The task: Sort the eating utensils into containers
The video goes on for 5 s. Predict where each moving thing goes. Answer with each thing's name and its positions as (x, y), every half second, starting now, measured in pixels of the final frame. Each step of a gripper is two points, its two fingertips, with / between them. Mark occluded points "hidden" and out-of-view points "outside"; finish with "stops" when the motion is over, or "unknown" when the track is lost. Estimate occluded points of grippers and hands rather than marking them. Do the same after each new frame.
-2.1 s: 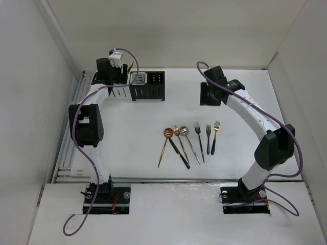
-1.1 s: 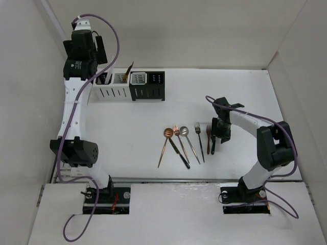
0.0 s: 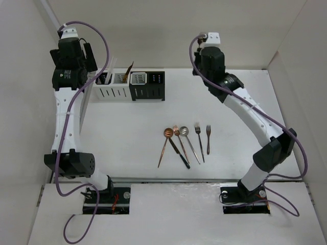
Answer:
gold fork with dark handle: (198, 55) (149, 66) (152, 76) stops
small brown fork: (208, 139) (208, 139) (208, 139) (208, 139) (208, 139) (209, 139) (197, 102) (169, 45) (152, 74) (152, 79) (152, 79)
robot's left gripper: (67, 68)/(88, 63) (71, 72)/(91, 68) (72, 72)/(91, 68) (76, 72)/(95, 68) (82, 70)/(101, 67) (81, 70)/(101, 67) (80, 70)/(100, 67) (78, 71)/(97, 67) (78, 74)/(97, 71) (80, 74)/(99, 71) (84, 73)/(102, 70)
robot's right gripper: (196, 62)/(197, 62) (150, 70)/(151, 69) (149, 80)/(160, 76) (176, 66)/(192, 63) (206, 141)/(214, 141) (207, 143)/(212, 143) (211, 113)/(211, 113) (163, 46)/(163, 46) (152, 78)/(156, 77) (157, 56)/(176, 51) (193, 144)/(205, 141)

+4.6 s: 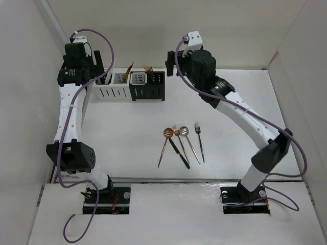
long dark steel fork: (200, 142) (200, 142) (200, 136) (195, 99) (170, 56) (157, 70) (155, 73) stops
silver spoon: (190, 144) (190, 144) (190, 144) (190, 144) (190, 144) (190, 144) (190, 144) (190, 144) (190, 144) (186, 118) (167, 74)
robot's left gripper: (81, 74)/(100, 71) (84, 73)/(103, 70) (83, 71)/(102, 68) (82, 72)/(102, 69) (80, 74)/(99, 71) (78, 76)/(97, 72) (85, 75)/(103, 72) (108, 78)/(126, 79) (106, 80)/(124, 80) (102, 80)/(120, 80) (94, 80)/(112, 79)
robot's right gripper: (165, 63)/(183, 58) (194, 144)/(206, 142) (197, 139)/(200, 138) (194, 94)/(194, 94) (162, 40)/(162, 40) (157, 72)/(157, 72) (157, 60)/(174, 56) (191, 141)/(199, 139) (188, 145)/(196, 142) (193, 140)/(193, 140) (166, 50)/(166, 50)

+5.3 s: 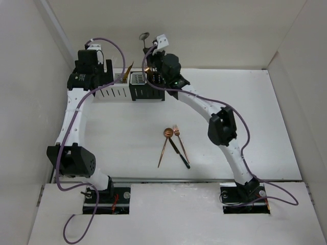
silver spoon: (146, 54) (141, 71) (137, 74) stops
copper fork: (181, 143) (181, 143) (181, 143) (181, 143) (181, 142) (174, 106) (158, 69) (153, 71) (154, 75) stops
robot's right gripper: (144, 49)/(144, 49) (138, 70)/(141, 69) (142, 62)/(155, 55) (179, 142)/(184, 139) (178, 141)/(180, 141) (178, 110)/(178, 110) (155, 49)/(155, 49) (151, 71)/(157, 69) (163, 79)/(180, 70) (184, 161)/(196, 154) (182, 155)/(184, 153)

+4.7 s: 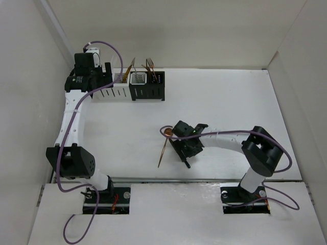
gold knife with dark handle: (179, 152) (184, 147) (174, 101) (151, 66) (148, 64) (150, 69) (152, 71) (154, 72) (154, 74) (152, 74) (141, 68)
robot's left gripper: (90, 83)/(109, 82) (90, 83)/(109, 82) (120, 80)/(135, 83) (148, 84)/(155, 93) (149, 83)/(154, 87) (142, 79)/(151, 86) (144, 75)/(153, 80) (146, 72)/(154, 73) (154, 77)/(161, 78) (161, 79)/(161, 79) (145, 67)/(147, 67)
robot's right gripper: (182, 161)/(192, 155) (185, 152)/(185, 152) (181, 89)/(181, 89) (149, 76)/(150, 76) (146, 75)/(147, 75) (149, 78)/(150, 78) (151, 81)/(151, 81) (154, 82)/(155, 82) (154, 83)/(154, 83) (153, 85)/(154, 85) (145, 88)/(161, 82)

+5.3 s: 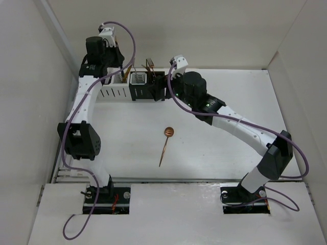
gold knife with dark handle: (120, 57) (124, 74) stops
copper spoon: (166, 145) (166, 145) (166, 145) (166, 145) (165, 145) (168, 127) (148, 56) (141, 62) (142, 75) stops
robot's left gripper: (123, 57)/(124, 57) (118, 63)/(120, 63) (108, 73)/(125, 74) (81, 72)/(102, 68) (77, 85)/(98, 81) (73, 84)/(94, 79) (67, 79)/(89, 73) (62, 83)/(83, 77) (64, 84)/(85, 79) (57, 84)/(79, 78) (42, 104)/(66, 95)
robot's right gripper: (148, 87)/(164, 80) (154, 102)/(170, 96) (166, 119)/(183, 116) (161, 142)/(175, 140) (165, 144)/(165, 144) (173, 136)/(173, 136) (147, 52)/(147, 52) (139, 56)/(139, 56) (142, 71)/(142, 71) (136, 58)/(153, 51) (237, 62)/(257, 67)

